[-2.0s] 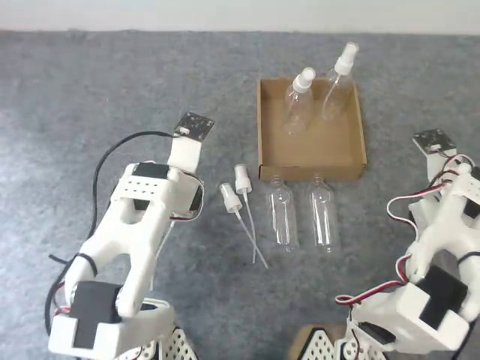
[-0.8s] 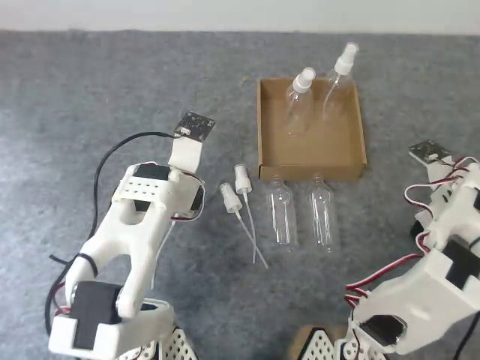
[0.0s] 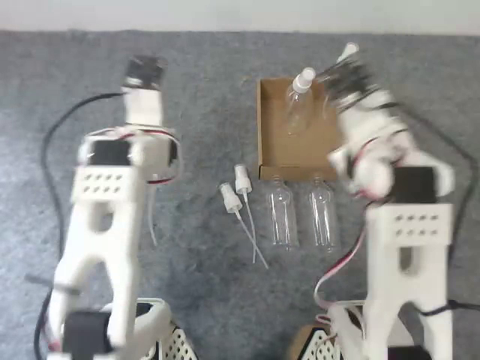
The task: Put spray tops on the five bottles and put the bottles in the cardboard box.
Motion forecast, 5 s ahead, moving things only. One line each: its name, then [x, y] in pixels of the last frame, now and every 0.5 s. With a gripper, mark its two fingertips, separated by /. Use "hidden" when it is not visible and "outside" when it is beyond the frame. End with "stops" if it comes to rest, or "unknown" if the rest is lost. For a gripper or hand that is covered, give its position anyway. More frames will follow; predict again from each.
white spray top with tube: [152, 184] [103, 144] [120, 165] [146, 161] [184, 160] [230, 162] [245, 155] [253, 143] [262, 130] [250, 86] [209, 106]
clear plastic bottle: hidden hidden hidden hidden hidden [263, 189] [265, 184] [270, 174] [277, 163] [265, 121] [224, 137]
left gripper: [146, 150]/[161, 151] [73, 122]/[97, 109] [83, 152]/[106, 139] [116, 144]/[138, 135] [159, 142]/[181, 136] [209, 143]/[231, 141] [229, 150]/[255, 153] [213, 149]/[252, 155] [191, 146]/[245, 155] [209, 166]/[252, 185] [199, 158]/[248, 187]
right gripper: [341, 166]/[373, 150] [227, 195]/[253, 163] [216, 210]/[234, 179] [216, 210]/[234, 179] [221, 205]/[240, 173] [230, 198]/[249, 163] [239, 189]/[265, 157] [244, 172]/[274, 146] [248, 153]/[281, 133] [238, 113]/[273, 92] [207, 137]/[239, 119]

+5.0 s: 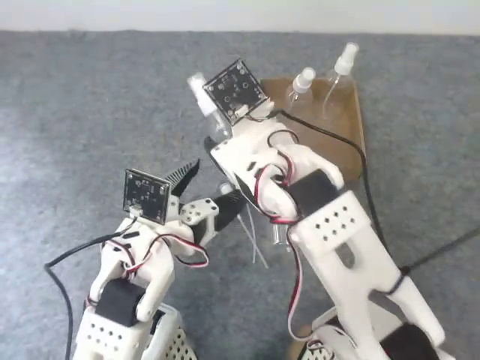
white spray top with tube: [209, 106] [258, 87] [307, 67] [296, 67] [293, 76] [284, 92] [281, 98] [281, 106] [283, 110] stops
clear plastic bottle: [224, 137] [266, 116] [307, 95] [296, 96] [293, 103] [284, 119] [281, 125] [281, 133] [283, 135] stops
left gripper: [199, 158]/[248, 187] [187, 155]/[218, 171] [175, 151]/[187, 155] [173, 150]/[179, 151] [173, 150]/[179, 151] [179, 151]/[184, 152] stops
right gripper: [207, 137]/[239, 119] [247, 105]/[281, 94] [287, 72]/[323, 69] [278, 76]/[313, 72] [274, 84]/[308, 79] [268, 101]/[301, 96] [265, 108]/[298, 102] [265, 114]/[298, 110] [267, 116]/[299, 112] [268, 116]/[301, 113] [269, 113]/[304, 112]

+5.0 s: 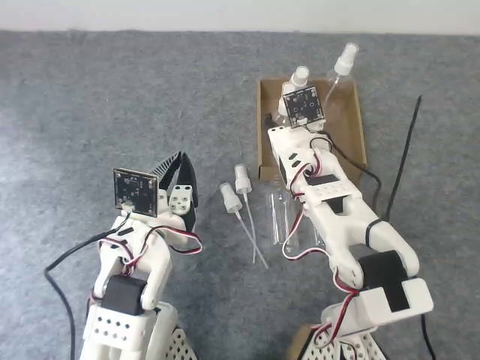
white spray top with tube: [287, 109] [292, 109] [298, 109] stops
clear plastic bottle: [286, 136] [290, 137] [294, 138] stops
clear plastic bottle: [323, 214] [323, 214] [323, 214] [323, 214] [323, 214] [323, 214] [323, 214] [323, 214] [323, 214] hidden [425, 234]
left gripper: [180, 151]/[185, 152] [180, 151]/[185, 152] [180, 151]/[185, 152] [180, 151]/[185, 152] [181, 151]/[186, 152] [181, 149]/[186, 150] [181, 147]/[185, 148] [166, 165]/[172, 166] [164, 186]/[169, 187] [168, 187]/[174, 188] [181, 178]/[188, 179]
right gripper: [269, 113]/[304, 112] [271, 115]/[315, 113] [274, 116]/[321, 114] [277, 115]/[323, 113] [279, 108]/[326, 107] [290, 136]/[341, 129] [303, 173]/[358, 158] [304, 207]/[349, 193] [309, 216]/[348, 205] [334, 224]/[365, 213] [393, 247]/[423, 229]

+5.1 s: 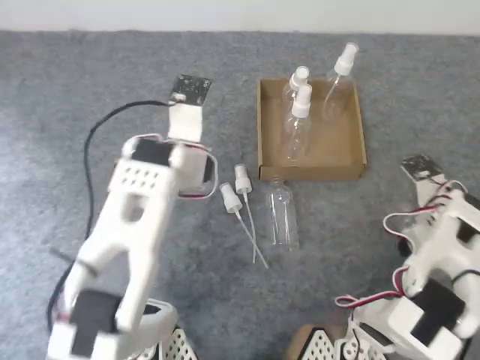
white spray top with tube: [238, 213] [238, 213] [238, 213] [222, 219] [204, 223] [199, 223] [197, 224] [194, 225] [189, 225] [176, 219] [171, 209]
white spray top with curved tube: [246, 198] [246, 198] [246, 198] [232, 200] [212, 200] [205, 200] stops
left gripper: [184, 176]/[191, 178] [208, 187]/[219, 187] [212, 190]/[229, 190] [209, 194]/[226, 194] [188, 193]/[214, 196] [174, 191]/[206, 199] [173, 196]/[202, 206] [175, 203]/[200, 211] [178, 208]/[198, 214] [175, 196]/[189, 200] [166, 184]/[181, 186]
right gripper: [405, 251]/[435, 232] [412, 253]/[441, 234] [411, 254]/[440, 235] [411, 254]/[440, 235] [411, 254]/[440, 235] [411, 254]/[440, 235] [411, 254]/[440, 235] [411, 254]/[440, 235] [411, 254]/[440, 235] [414, 251]/[443, 233] [422, 245]/[451, 229]

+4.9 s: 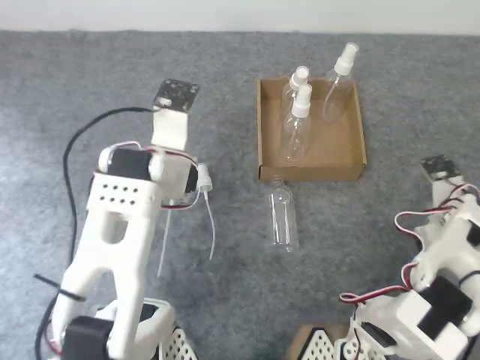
clear plastic bottle: [430, 233] hidden hidden hidden hidden hidden [289, 204] [234, 220] [234, 220] [234, 220] [240, 223]
white spray top with tube: [169, 210] [176, 204] [179, 213] [179, 213] [179, 213] [164, 169] [122, 145] [141, 170] [144, 176] [145, 183] [211, 194]
left gripper: [166, 184]/[180, 187] [169, 180]/[184, 181] [173, 188]/[187, 190] [173, 188]/[187, 190] [173, 188]/[187, 190] [154, 139]/[175, 136] [94, 122]/[127, 115] [111, 146]/[138, 146] [112, 151]/[140, 151] [114, 159]/[139, 160] [195, 169]/[217, 170]
right gripper: [419, 248]/[447, 231] [437, 231]/[467, 221] [432, 224]/[462, 211] [427, 228]/[456, 212] [429, 227]/[457, 211] [403, 195]/[435, 178] [265, 214]/[293, 180] [209, 225]/[227, 193] [209, 225]/[227, 193] [209, 225]/[227, 193] [214, 232]/[232, 196]

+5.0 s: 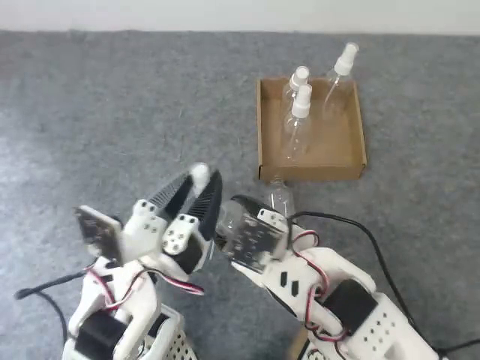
clear plastic bottle: [240, 223] [253, 218] [258, 213] [263, 208] [270, 171] [253, 127] [233, 155] [305, 126] [319, 119] [332, 112] [340, 107]
white spray top with tube: [211, 194] [229, 201] [236, 195] [242, 189] [256, 144] [242, 91] [221, 124] [299, 96] [317, 89] [334, 83] [345, 79]
left gripper: [195, 169]/[217, 170] [224, 169]/[239, 174] [214, 171]/[244, 183] [203, 174]/[250, 192] [185, 167]/[236, 181] [198, 167]/[248, 188] [200, 163]/[253, 193] [197, 162]/[253, 186] stops
right gripper: [214, 232]/[232, 196] [223, 224]/[243, 187] [226, 214]/[248, 182] [229, 203]/[253, 176] [241, 160]/[272, 138] [225, 114]/[261, 94] [207, 146]/[244, 128] [282, 117]/[323, 106] [299, 106]/[337, 99] [317, 96]/[351, 93] [327, 89]/[359, 89]

